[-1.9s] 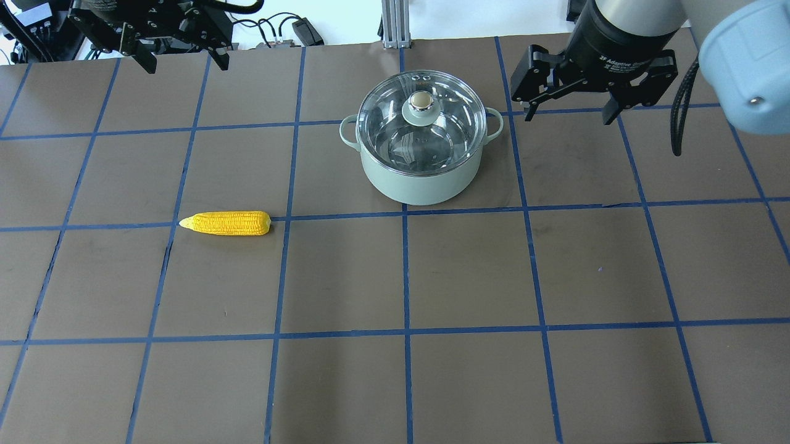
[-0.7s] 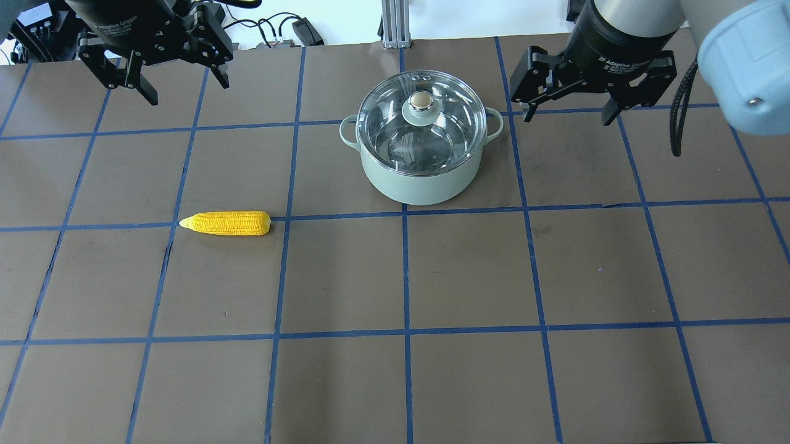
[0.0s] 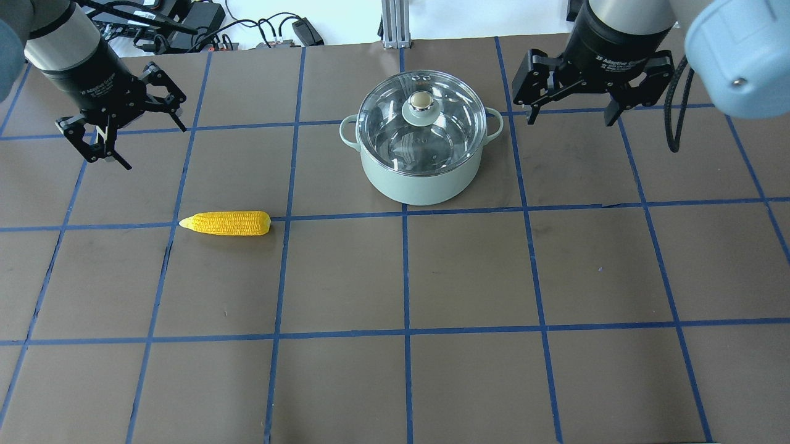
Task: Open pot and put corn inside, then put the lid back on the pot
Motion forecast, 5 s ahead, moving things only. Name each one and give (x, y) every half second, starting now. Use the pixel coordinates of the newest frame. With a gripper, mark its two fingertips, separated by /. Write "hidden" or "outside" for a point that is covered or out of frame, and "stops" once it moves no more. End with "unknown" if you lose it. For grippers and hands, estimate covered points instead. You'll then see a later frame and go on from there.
glass pot lid: (421, 121) (421, 121) (421, 121) (421, 121) (421, 121) (421, 121) (421, 121) (421, 121) (452, 123) (496, 125) (540, 128)
robot's left gripper: (131, 163)/(182, 129) (142, 175)/(176, 135) (154, 183)/(178, 142) (171, 198)/(192, 159) (179, 208)/(197, 170) (187, 216)/(203, 179) (196, 228)/(211, 191) (203, 237)/(218, 201) (209, 235)/(220, 200) (212, 236)/(223, 200) (218, 240)/(228, 205)
robot's right gripper: (534, 119)/(606, 122) (503, 80)/(568, 79) (433, 74)/(488, 76) (400, 96)/(450, 99) (400, 99)/(448, 102) (403, 100)/(449, 103) (406, 102)/(445, 104) (412, 104)/(437, 105) (411, 92)/(437, 93) (452, 70)/(483, 71) (525, 91)/(561, 90)

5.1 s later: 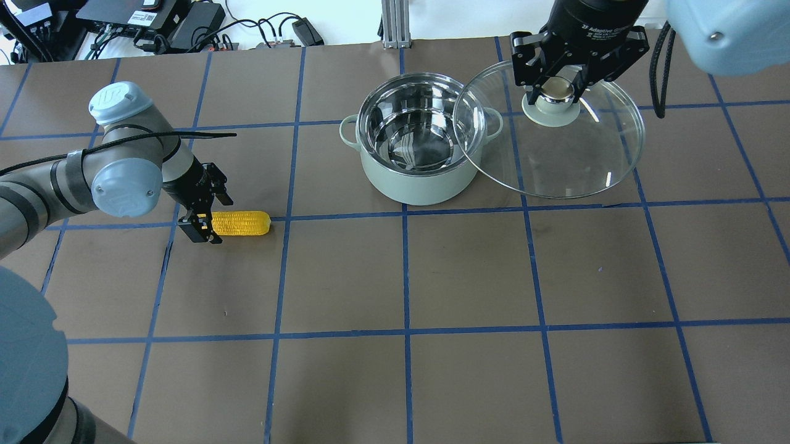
yellow corn cob: (226, 223) (226, 223) (226, 222) (222, 195) (245, 115) (295, 79) (363, 85) (401, 101) (411, 111) stops
robot's left gripper: (219, 241)/(229, 205) (221, 241)/(230, 207) (226, 233)/(230, 216) (220, 210)/(223, 197) (232, 119)/(235, 104) (304, 83)/(305, 68) (365, 91)/(367, 76) (400, 109)/(401, 95) (409, 120)/(410, 106) stops
robot's right gripper: (532, 96)/(569, 94) (539, 99)/(576, 98) (542, 99)/(581, 97) (544, 103)/(583, 101) stops

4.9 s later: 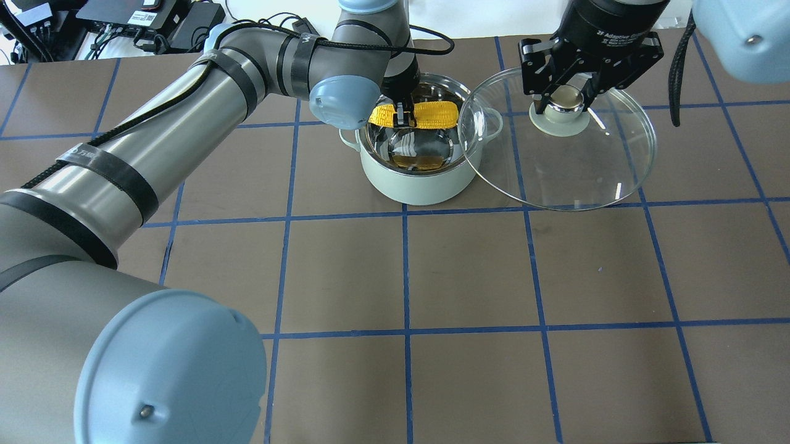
yellow corn cob: (413, 115) (414, 115) (421, 132) stops
glass pot lid: (558, 137) (558, 137) (558, 135) (557, 131) (555, 127) (550, 113) (492, 101) (429, 112) (422, 117) stops
robot's left gripper: (410, 124)/(410, 109) (411, 127)/(410, 106) (406, 129)/(405, 92) (401, 113)/(401, 71) (343, 79)/(346, 30) (237, 66)/(245, 15) (135, 85)/(178, 37) (91, 104)/(158, 65) (100, 100)/(173, 75) (108, 91)/(182, 81) (116, 96)/(188, 88)
robot's right gripper: (543, 107)/(581, 105) (543, 107)/(581, 105) (543, 105)/(582, 103) (543, 106)/(581, 104) (543, 104)/(581, 102) (541, 89)/(579, 86) (497, 71)/(531, 68) (420, 93)/(448, 91) (407, 102)/(434, 101) (413, 97)/(439, 96) (413, 97)/(439, 97)

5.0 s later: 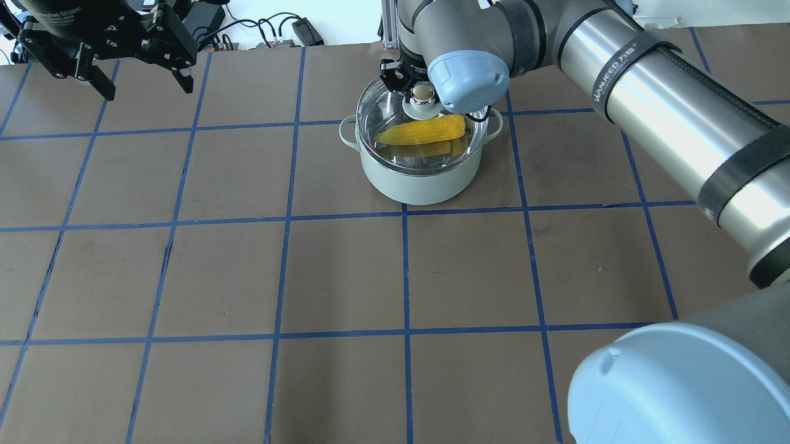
robot's left gripper: (116, 96)/(188, 88) (120, 94)/(191, 87) (122, 92)/(192, 85) (126, 98)/(195, 91) (126, 95)/(195, 88) (144, 102)/(210, 94) (151, 105)/(216, 95) (152, 110)/(217, 96) stops
robot's right gripper: (413, 97)/(439, 97) (413, 99)/(439, 99) (412, 101)/(437, 101) (411, 101)/(437, 101) (412, 102)/(437, 102) (412, 104)/(437, 104) (413, 106)/(438, 106) (408, 105)/(442, 105) (401, 94)/(450, 94) (444, 105)/(501, 106) (522, 109)/(590, 113)

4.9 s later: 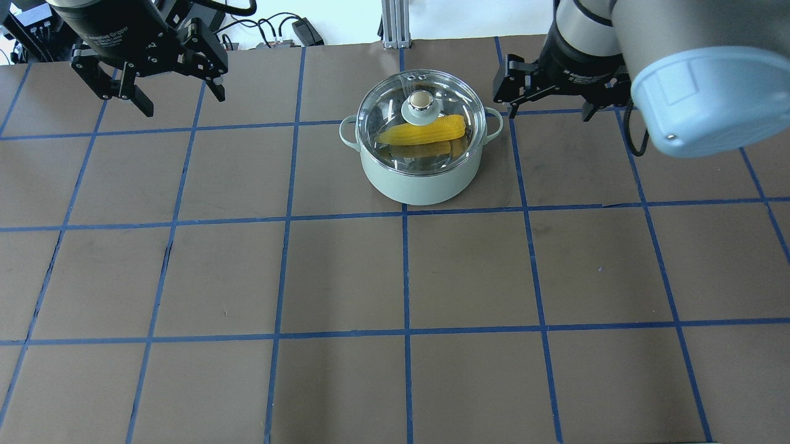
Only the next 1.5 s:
robot's right gripper: (503, 116)/(569, 118) (539, 99)/(611, 103) (525, 98)/(595, 104) (529, 115)/(600, 120)

